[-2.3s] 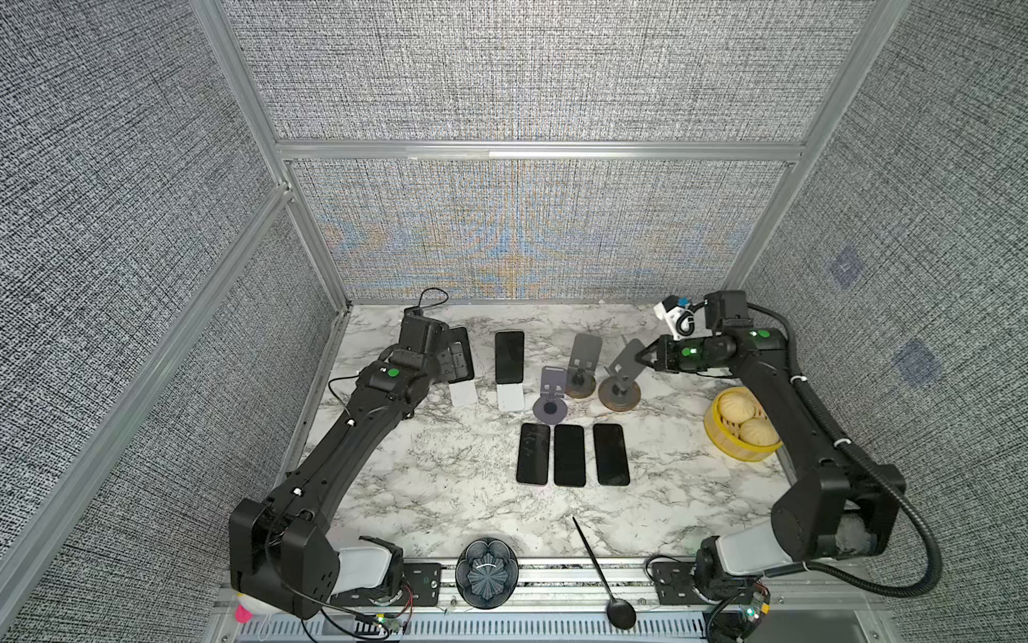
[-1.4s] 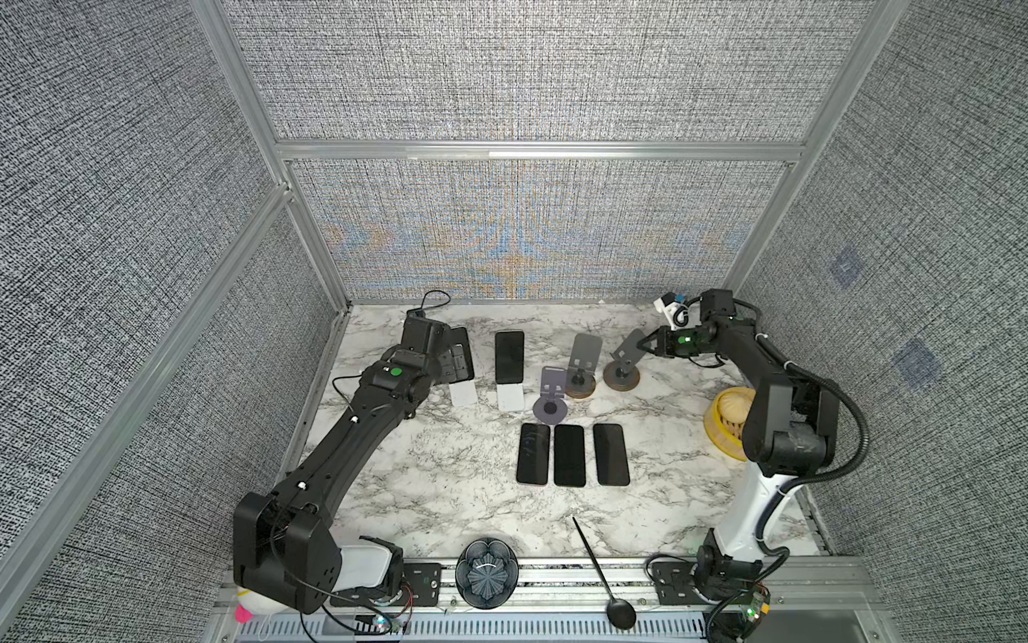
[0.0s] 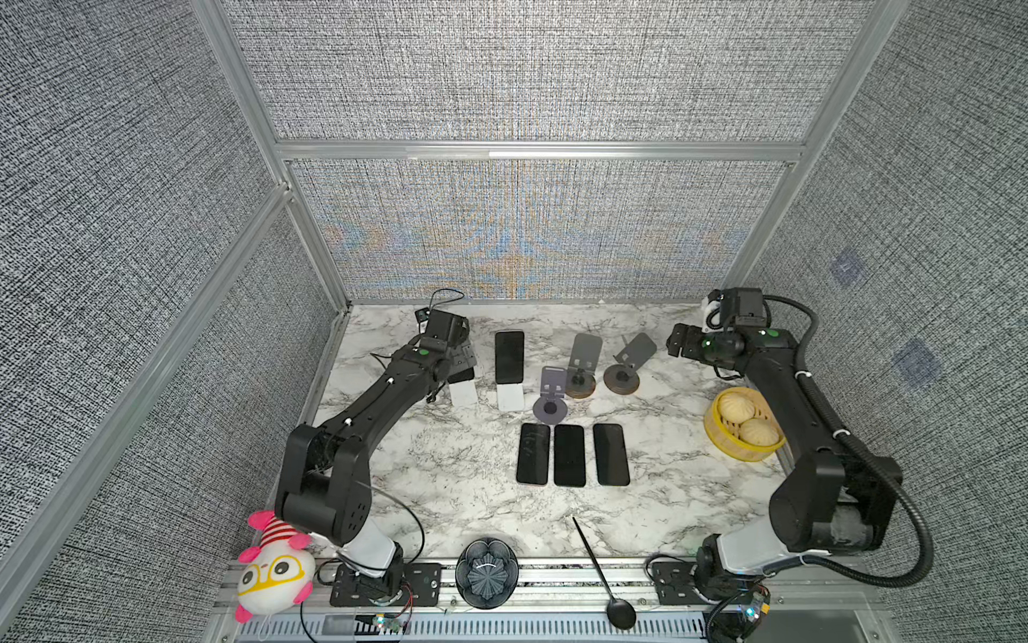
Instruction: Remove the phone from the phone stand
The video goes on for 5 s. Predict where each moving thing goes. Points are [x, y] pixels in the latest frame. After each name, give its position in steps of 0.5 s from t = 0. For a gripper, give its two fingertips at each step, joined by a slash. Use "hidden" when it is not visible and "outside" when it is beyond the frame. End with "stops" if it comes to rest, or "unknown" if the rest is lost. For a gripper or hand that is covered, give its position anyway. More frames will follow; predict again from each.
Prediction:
black smartphone: [458, 355] [458, 355] [458, 355] [458, 355] [458, 355] [458, 355] [458, 355] [456, 350] [455, 372] [463, 398] [475, 417]
robot's left gripper: [425, 365]/[462, 352] [432, 362]/[468, 351] [436, 363]/[472, 352] [437, 362]/[473, 352] [440, 362]/[471, 354] [442, 362]/[470, 355] [442, 362]/[468, 356] [440, 358]/[468, 351] [432, 373]/[462, 366] [445, 402]/[476, 397] [462, 417]/[492, 417]
robot's right gripper: [670, 342]/[707, 352] [664, 347]/[700, 357] [659, 347]/[694, 356] [657, 349]/[691, 357] [655, 350]/[689, 358] stops

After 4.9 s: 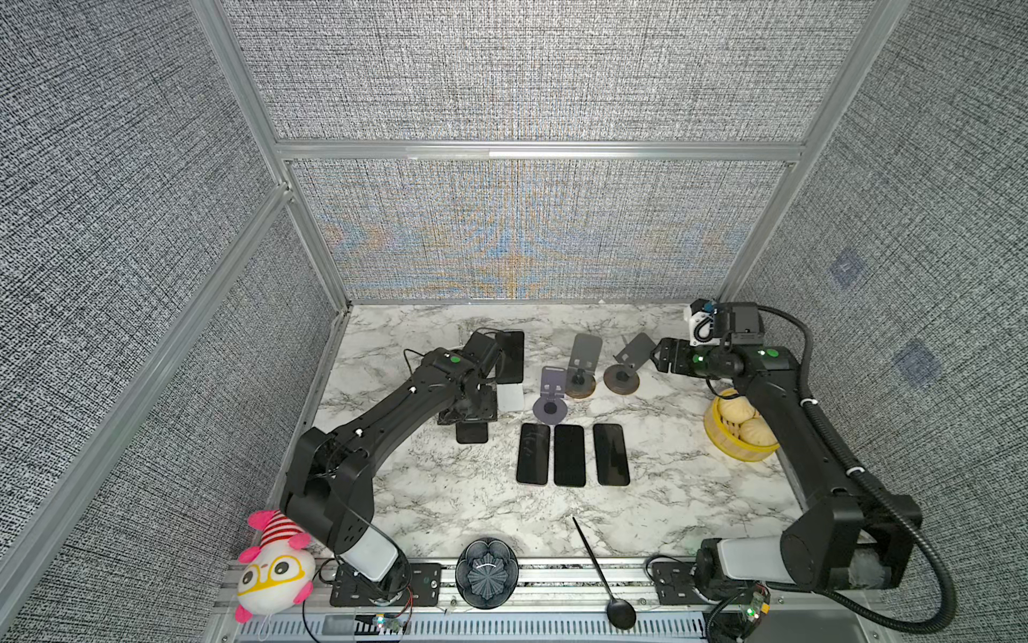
black smartphone: [472, 415] [485, 426] [490, 437] [490, 443] [491, 448] stops
robot's left gripper: [457, 416]/[488, 415] [472, 427]/[502, 429] [476, 438]/[505, 442] [478, 446]/[507, 449] [478, 452]/[507, 455] [479, 453]/[508, 456] [481, 455]/[510, 458] [482, 456]/[510, 459] [482, 455]/[512, 459] [479, 452]/[512, 456] [480, 429]/[514, 432]

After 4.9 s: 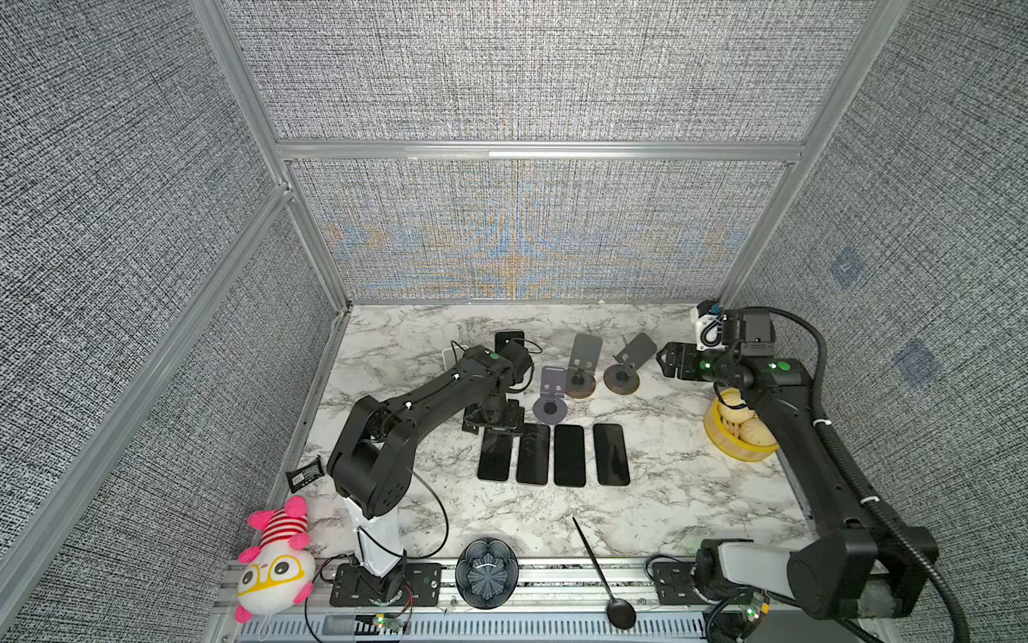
black smartphone: [509, 357] [509, 357] [509, 357] [509, 357] [509, 357] [509, 357] [509, 357] [508, 355] [503, 352] [496, 352] [481, 367]
robot's left gripper: [479, 432]/[513, 436] [483, 397]/[519, 399] [491, 361]/[529, 361] [492, 353]/[529, 355] [492, 353]/[527, 354] [494, 358]/[525, 357] [495, 359]/[522, 358] [493, 356]/[521, 355] [489, 348]/[518, 348] [480, 348]/[511, 350] [464, 359]/[496, 362]

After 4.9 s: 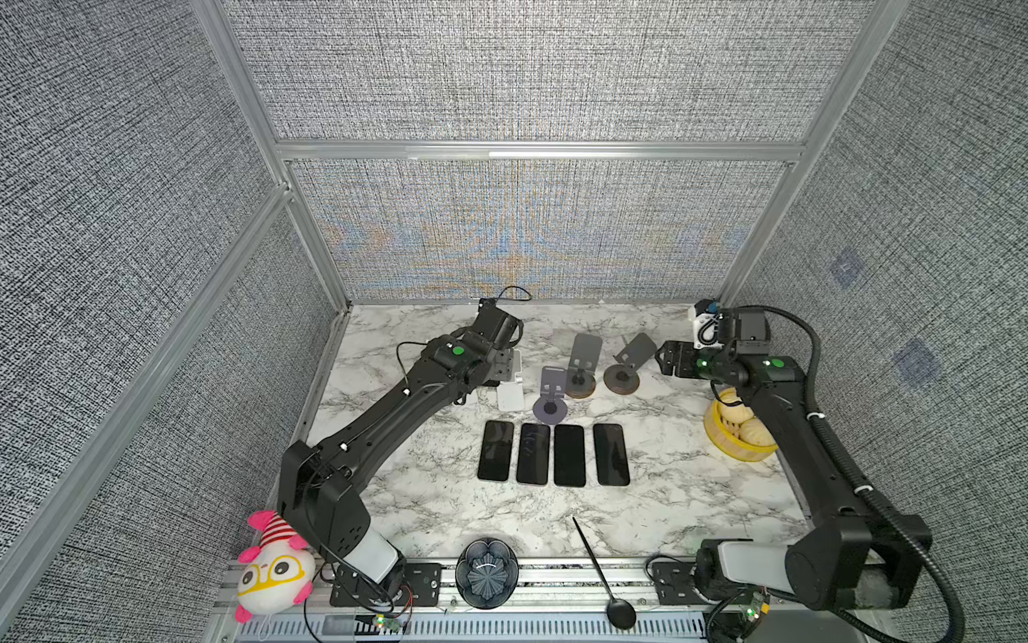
black smartphone: [485, 360] [466, 392] [459, 426] [460, 441] [459, 448] stops
robot's left gripper: [469, 355]/[501, 359] [450, 386]/[481, 391] [446, 421]/[476, 427] [448, 442]/[477, 446] [445, 445]/[474, 450] [443, 453]/[472, 457] [443, 456]/[471, 460] [443, 457]/[471, 461] [441, 458]/[473, 461] [440, 454]/[473, 458] [439, 416]/[479, 420]

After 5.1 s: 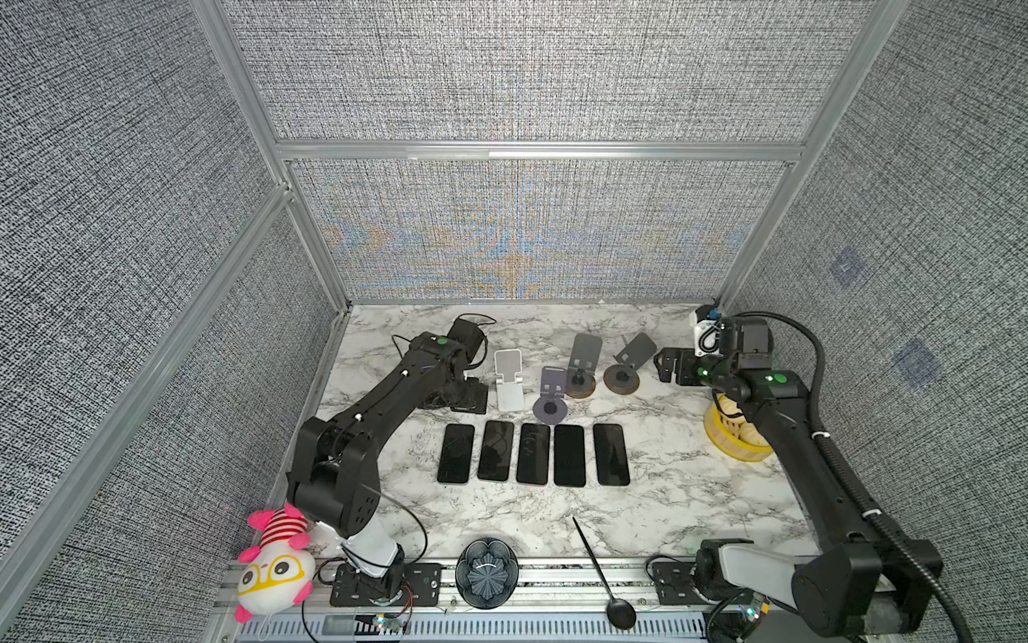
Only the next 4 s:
robot's left gripper: [436, 405]/[476, 410] [400, 390]/[441, 393] [379, 382]/[418, 383] [366, 381]/[406, 378] [367, 385]/[407, 380] stops
robot's right gripper: [655, 359]/[696, 360] [642, 393]/[683, 386] [639, 406]/[679, 401] [643, 396]/[683, 392] [648, 393]/[688, 394] stops

